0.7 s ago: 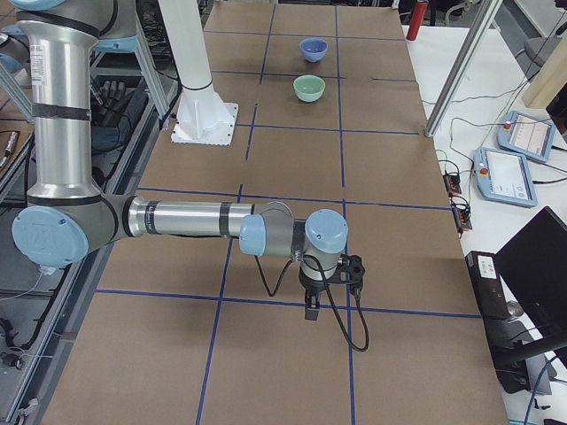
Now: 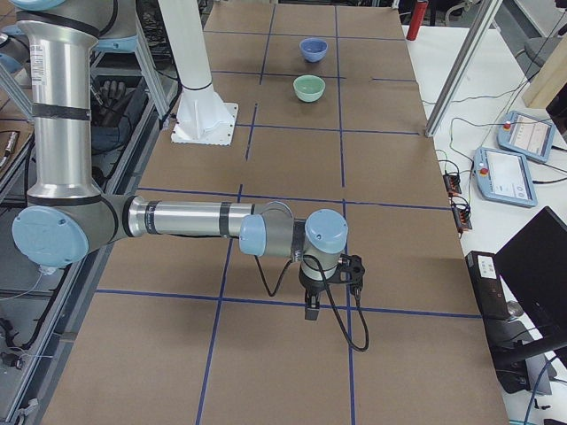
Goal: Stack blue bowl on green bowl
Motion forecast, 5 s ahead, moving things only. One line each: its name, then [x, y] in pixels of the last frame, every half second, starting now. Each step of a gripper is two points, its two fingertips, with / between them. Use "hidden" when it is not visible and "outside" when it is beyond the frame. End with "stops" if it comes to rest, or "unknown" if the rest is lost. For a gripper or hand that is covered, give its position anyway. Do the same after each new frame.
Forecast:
blue bowl: [314, 50] [314, 50] [314, 50] [314, 50] [314, 50] [315, 48] [317, 43] [321, 46] [322, 60] [314, 74] [314, 81]
right gripper: outside outside [314, 27]/[314, 24] [315, 33]/[315, 29] [317, 40]/[317, 37] [317, 40]/[317, 37] [317, 34]/[317, 32] [318, 36]/[318, 35] [316, 50]/[316, 48] [308, 65]/[308, 63] [308, 73]/[308, 71]

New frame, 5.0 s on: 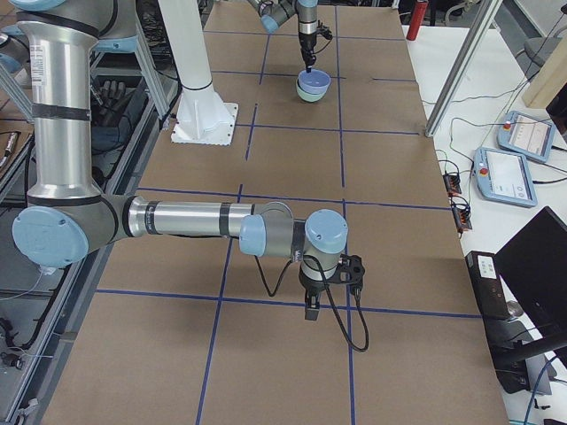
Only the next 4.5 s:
right gripper: [308, 73]/[308, 71] [308, 74]/[308, 71] [308, 75]/[308, 72] [308, 70]/[308, 66] [310, 51]/[310, 47] [315, 32]/[315, 28] outside outside outside outside

